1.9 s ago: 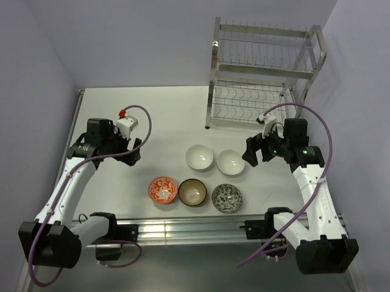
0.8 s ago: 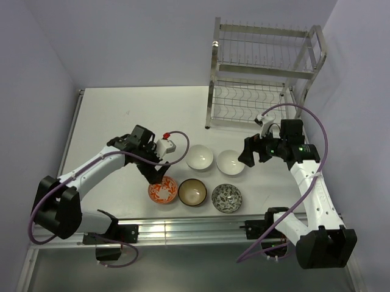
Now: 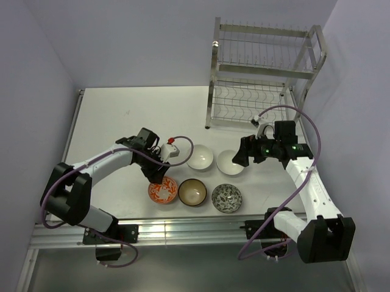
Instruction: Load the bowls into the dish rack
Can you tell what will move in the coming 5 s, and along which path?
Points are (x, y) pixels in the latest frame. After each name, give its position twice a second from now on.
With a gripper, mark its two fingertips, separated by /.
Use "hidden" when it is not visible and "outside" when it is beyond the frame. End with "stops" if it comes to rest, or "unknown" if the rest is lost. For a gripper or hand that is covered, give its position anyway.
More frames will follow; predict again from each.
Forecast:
orange patterned bowl: (163, 190) (166, 164) (169, 138) (181, 140) (188, 148) (190, 152) (191, 153) (197, 149) stops
robot's left gripper: (157, 176)/(161, 183) (159, 179)/(159, 179) (159, 133)/(160, 133) (173, 134)/(173, 134) (180, 141)/(180, 141) (182, 145)/(182, 145) (183, 147)/(183, 147) (190, 145)/(190, 145) stops
robot's right gripper: (233, 160)/(247, 154) (231, 158)/(245, 154) (230, 134)/(244, 133) (206, 127)/(218, 125) (195, 149)/(204, 145) (197, 157)/(201, 155) (198, 155)/(203, 153) (203, 137)/(207, 137) (202, 134)/(207, 133) (202, 137)/(208, 134) (202, 140)/(206, 138)

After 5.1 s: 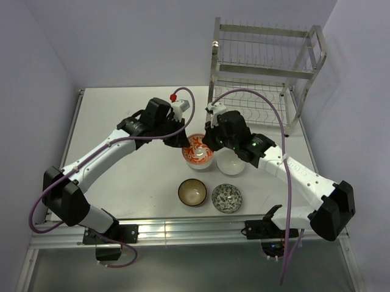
orange patterned bowl: (197, 149) (206, 147) (240, 128) (249, 124) (255, 119) (256, 113) (255, 111) (257, 110) hidden hidden hidden
robot's left gripper: (189, 145)/(189, 145) (176, 138)/(191, 140) (160, 127)/(177, 129) (156, 126)/(173, 128) (152, 127)/(169, 129) (151, 125)/(169, 127) (151, 125)/(168, 127) (152, 125)/(169, 127) (152, 126)/(169, 128) (151, 129)/(168, 131) (152, 129)/(169, 131)
robot's right gripper: (204, 140)/(205, 139) (214, 138)/(215, 138) (252, 123)/(254, 123) (270, 115)/(271, 115) (271, 113)/(272, 113) (272, 109)/(274, 109) (270, 107)/(272, 108) (272, 103)/(274, 104) (275, 99)/(276, 99) (278, 96)/(279, 96) (278, 92)/(279, 92)

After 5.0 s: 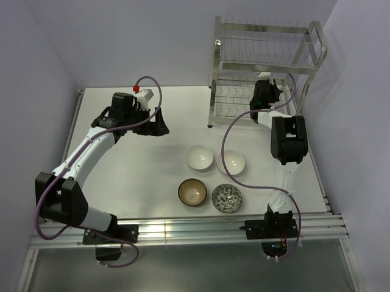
robot's left gripper: (152, 129)/(169, 131) (154, 131)/(169, 134) (150, 130)/(164, 131) (150, 129)/(164, 131) (148, 131)/(162, 132) (147, 130)/(161, 131) stops
robot's right gripper: (279, 91)/(280, 91) (281, 86)/(282, 86) (285, 82)/(286, 82) (289, 81)/(290, 81) (290, 76)/(291, 76) (289, 76)/(290, 75) (287, 79)/(288, 78) (286, 79)/(287, 79) (285, 80)/(286, 80) (277, 83)/(280, 81) (271, 88)/(281, 81)

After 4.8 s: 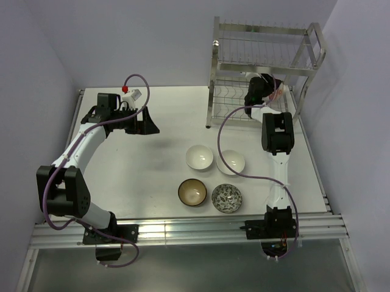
robot's left gripper: (146, 130)/(159, 131) (146, 130)/(159, 131) (146, 130)/(159, 131) (145, 130)/(159, 131) (144, 129)/(158, 130) (144, 129)/(158, 130) (143, 128)/(157, 130) (148, 136)/(163, 142) (172, 170)/(181, 181) (177, 179)/(185, 188) (182, 184)/(187, 188)
robot's right gripper: (272, 86)/(279, 81) (271, 90)/(282, 82) (272, 91)/(285, 83) (270, 97)/(284, 88) (267, 103)/(282, 94) (265, 112)/(280, 102) (266, 115)/(282, 106) (259, 126)/(276, 116) (249, 142)/(268, 133) (245, 147)/(264, 140) (243, 146)/(262, 141)

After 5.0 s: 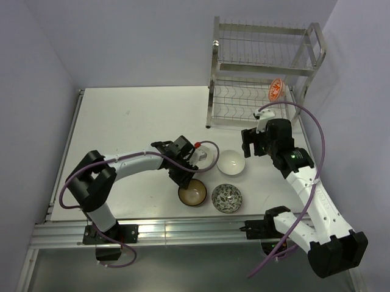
brown bowl with dark rim: (193, 192) (190, 190) (191, 154) (192, 153) (193, 153) (193, 154) (196, 153) (205, 149) (234, 123) (248, 112) (252, 106)
robot's left gripper: (183, 184)/(187, 188) (183, 184)/(184, 185) (182, 151)/(183, 152) (183, 151)/(184, 151) (184, 152)/(184, 152) (184, 152)/(184, 153) (183, 151)/(185, 152) (172, 142)/(188, 143) (159, 132)/(177, 132) (155, 131)/(173, 130) (151, 129)/(170, 128)
robot's right gripper: (243, 146)/(262, 141) (237, 145)/(254, 140) (215, 131)/(228, 126) (198, 145)/(210, 139) (198, 147)/(206, 142) (199, 147)/(205, 144) (202, 145)/(202, 145) (212, 143)/(213, 142) (250, 118)/(251, 117) (263, 107)/(265, 107) (267, 100)/(268, 100)

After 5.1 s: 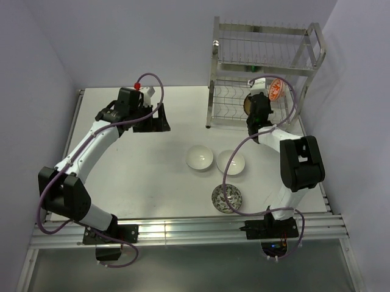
brown bowl with dark rim: (253, 105) (256, 100) hidden (266, 89) (266, 88) (266, 87) (266, 87) (264, 88) stops
robot's left gripper: (151, 129)/(170, 129) (150, 127)/(168, 127) (150, 130)/(168, 129) (149, 131)/(167, 130) (146, 136)/(164, 133) (144, 136)/(161, 133) stops
robot's right gripper: (267, 100)/(269, 100) (269, 95)/(271, 95) (274, 87)/(275, 87) (276, 82)/(277, 82) (274, 84)/(275, 83) (274, 77)/(275, 77) (273, 79)/(274, 79) (270, 80)/(272, 79) (263, 86)/(271, 82) (257, 84)/(269, 78) (252, 92)/(266, 85)

